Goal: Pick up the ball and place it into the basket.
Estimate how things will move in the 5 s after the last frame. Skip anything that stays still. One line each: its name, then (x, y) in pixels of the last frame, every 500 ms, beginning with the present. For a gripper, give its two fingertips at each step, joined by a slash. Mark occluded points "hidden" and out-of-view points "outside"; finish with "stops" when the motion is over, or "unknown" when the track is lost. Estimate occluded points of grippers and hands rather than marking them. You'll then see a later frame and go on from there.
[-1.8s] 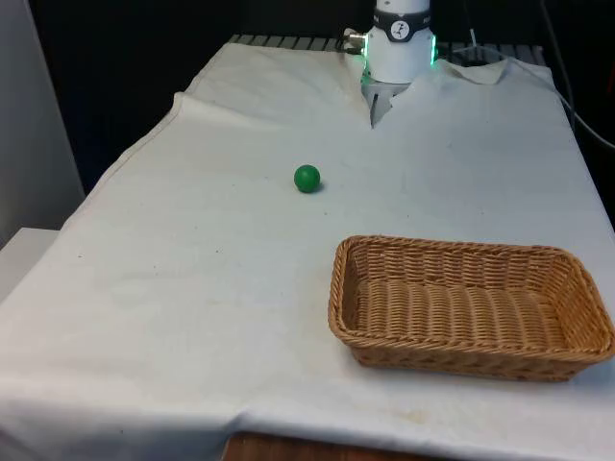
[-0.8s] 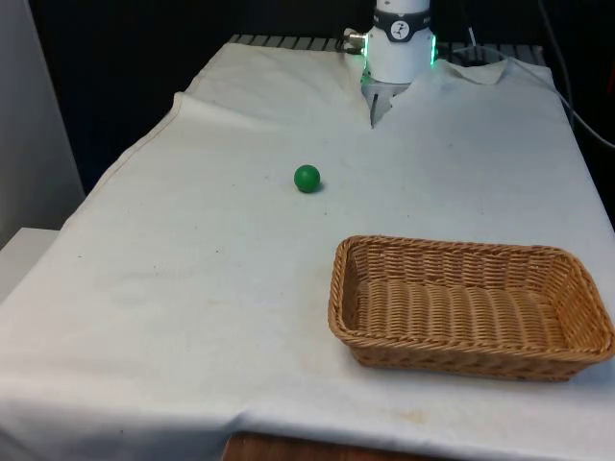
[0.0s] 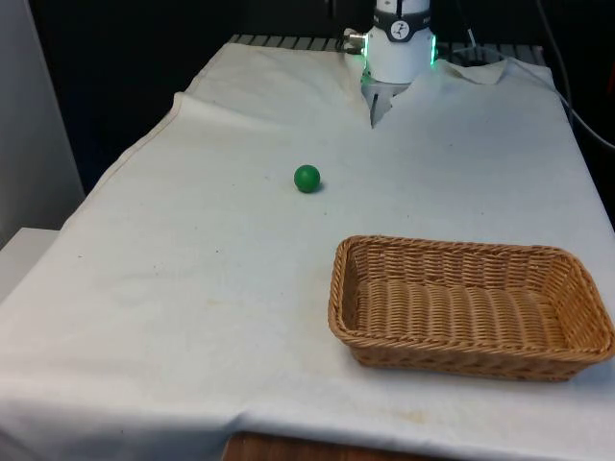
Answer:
black robot gripper: (330, 17)/(399, 16) (293, 16)/(364, 14) (264, 13)/(335, 13) (247, 24)/(316, 26) (249, 53)/(314, 57) (258, 85)/(321, 90) (268, 115)/(328, 119) (277, 144)/(335, 148) (278, 158)/(335, 164) (279, 170)/(336, 177) (289, 179)/(326, 183)

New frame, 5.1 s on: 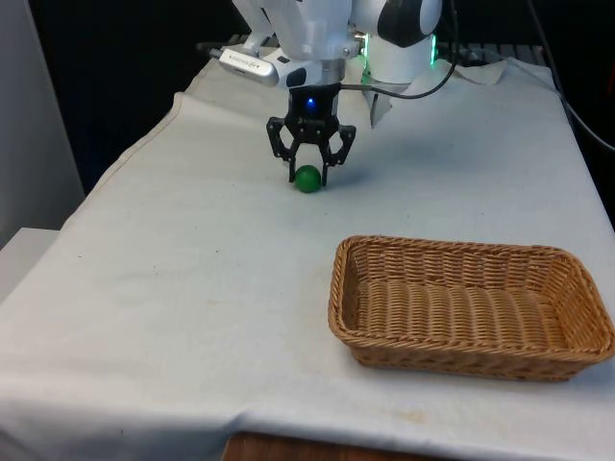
green ball: (307, 179) (306, 171) (305, 153) (305, 132) (306, 107) (322, 83) (355, 70) (385, 69) (407, 83) (428, 103) (445, 143)
black robot gripper: (291, 181)/(324, 184) (290, 174)/(321, 178) (289, 156)/(320, 159) (288, 136)/(321, 138) (289, 111)/(324, 111) (303, 89)/(341, 87) (335, 77)/(375, 74) (365, 77)/(407, 73) (387, 91)/(429, 88) (407, 111)/(450, 110) (424, 150)/(467, 150)

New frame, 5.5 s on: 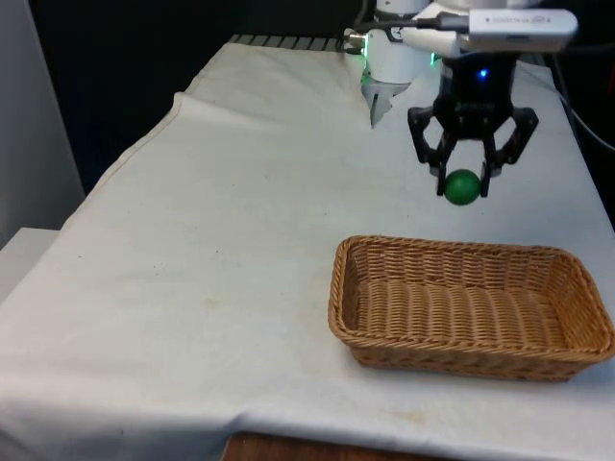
green ball: (461, 186) (476, 217) (489, 267) (496, 286) (500, 293) (495, 285) (491, 280) stops
black robot gripper: (440, 193)/(483, 195) (455, 224)/(499, 226) (467, 274)/(512, 275) (460, 286)/(525, 288) (450, 281)/(535, 283) (448, 248)/(536, 250) (444, 208)/(534, 208) (436, 157)/(527, 155) (432, 105)/(523, 99) (418, 56)/(504, 51) (400, 40)/(481, 36)

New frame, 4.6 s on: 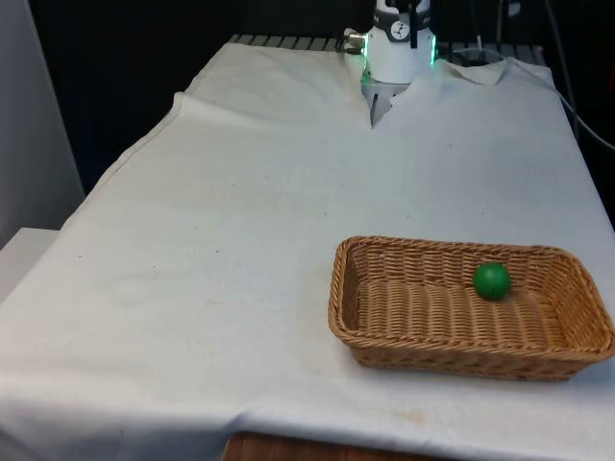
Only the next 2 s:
black robot gripper: (414, 46)/(499, 41) (396, 38)/(476, 34) (378, 30)/(454, 27) (370, 30)/(442, 28) (363, 31)/(433, 30)

